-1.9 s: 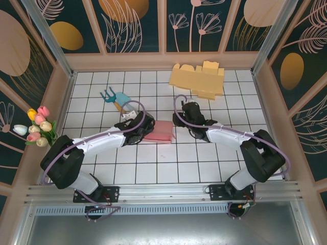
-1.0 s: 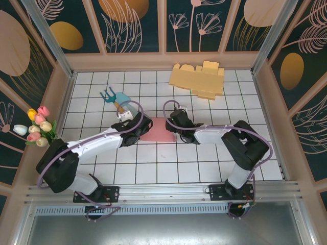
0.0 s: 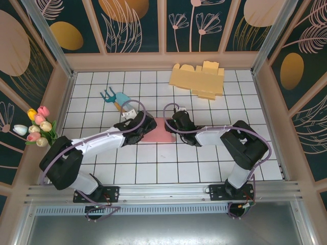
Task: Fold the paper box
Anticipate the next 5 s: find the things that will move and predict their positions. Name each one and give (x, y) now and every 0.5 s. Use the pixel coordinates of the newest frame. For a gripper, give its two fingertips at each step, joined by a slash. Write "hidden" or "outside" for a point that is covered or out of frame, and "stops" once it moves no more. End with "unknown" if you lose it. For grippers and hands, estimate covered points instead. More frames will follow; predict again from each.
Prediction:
robot's left gripper: (135, 131)/(150, 122) (139, 135)/(155, 127) (141, 138)/(156, 128) (138, 141)/(151, 128) (141, 144)/(153, 131) (135, 142)/(149, 129) (136, 140)/(150, 128) (135, 142)/(149, 131) (139, 144)/(152, 132) (143, 145)/(155, 133) (143, 145)/(154, 133)

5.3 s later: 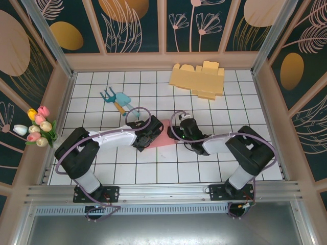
robot's right gripper: (170, 128)/(178, 128) (171, 138)/(178, 137) (170, 139)/(175, 139) (170, 141)/(175, 141) (171, 142)/(175, 141) (171, 142)/(175, 141) (171, 141)/(175, 141) (172, 142)/(176, 141) (174, 144)/(178, 143) (176, 140)/(182, 139) (173, 138)/(180, 137)

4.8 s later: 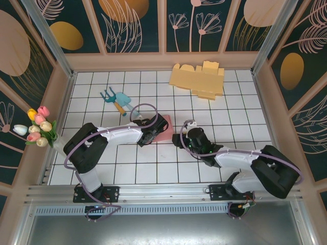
robot's right gripper: (174, 135)/(182, 134) (170, 139)/(176, 138) (170, 139)/(176, 138) (169, 139)/(175, 138) (169, 139)/(175, 139) (170, 140)/(175, 139) (170, 140)/(175, 138) (171, 139)/(176, 138) (170, 138)/(176, 136) (171, 137)/(177, 136) (169, 138)/(174, 137)

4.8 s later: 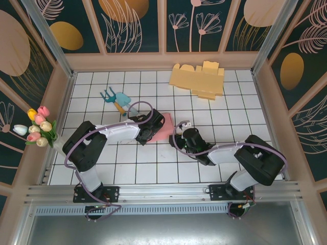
robot's left gripper: (144, 139)/(156, 127) (144, 139)/(156, 127) (144, 137)/(155, 125) (144, 137)/(155, 125) (144, 136)/(155, 124) (141, 136)/(153, 125) (134, 115)/(151, 109) (138, 108)/(153, 106) (150, 114)/(161, 112) (155, 117)/(167, 114) (145, 120)/(159, 117)
robot's right gripper: (171, 136)/(177, 135) (165, 137)/(169, 136) (164, 135)/(167, 134) (155, 138)/(157, 138) (156, 134)/(157, 134) (166, 126)/(168, 127) (178, 124)/(178, 124) (174, 126)/(174, 126) (171, 121)/(171, 121) (174, 119)/(175, 119) (182, 125)/(183, 125)

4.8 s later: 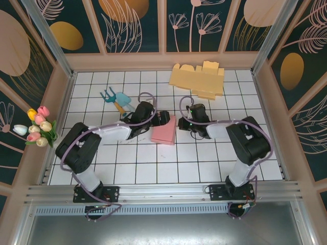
pink paper box: (164, 129) (164, 129) (164, 129) (163, 128) (162, 128) (161, 128) (161, 126) (161, 124) (162, 122) (162, 106) (158, 100)
robot's left gripper: (153, 117)/(167, 115) (143, 133)/(155, 130) (148, 131)/(160, 129) (151, 134)/(162, 130) (145, 130)/(158, 126) (130, 134)/(142, 125) (143, 143)/(152, 134) (148, 140)/(155, 131) (151, 132)/(160, 125) (148, 103)/(158, 98) (137, 99)/(148, 94)
robot's right gripper: (179, 122)/(180, 122) (178, 136)/(179, 136) (174, 142)/(175, 142) (169, 144)/(169, 144) (167, 140)/(167, 140) (175, 117)/(185, 116) (166, 112)/(172, 109) (163, 117)/(169, 113) (168, 113)/(171, 111) (172, 102)/(177, 101) (162, 100)/(167, 99)

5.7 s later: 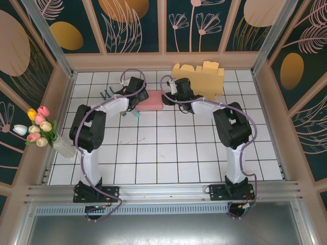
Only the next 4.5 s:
yellow cardboard box blank: (198, 80) (198, 80) (198, 80) (198, 80) (199, 81) (199, 81) (199, 81) (209, 75) (204, 54) (179, 78)
robot's left gripper: (128, 99)/(142, 93) (122, 108)/(136, 101) (111, 117)/(124, 113) (114, 130)/(126, 128) (111, 130)/(123, 128) (111, 130)/(123, 128) (111, 130)/(123, 128) (111, 130)/(123, 128) (116, 123)/(128, 118) (115, 108)/(128, 104)
robot's right gripper: (164, 97)/(170, 95) (194, 92)/(202, 90) (211, 85)/(218, 92) (210, 92)/(214, 100) (208, 95)/(211, 104) (207, 96)/(209, 104) (208, 97)/(210, 104) (221, 92)/(222, 92) (234, 62)/(234, 62) (209, 82)/(209, 82)

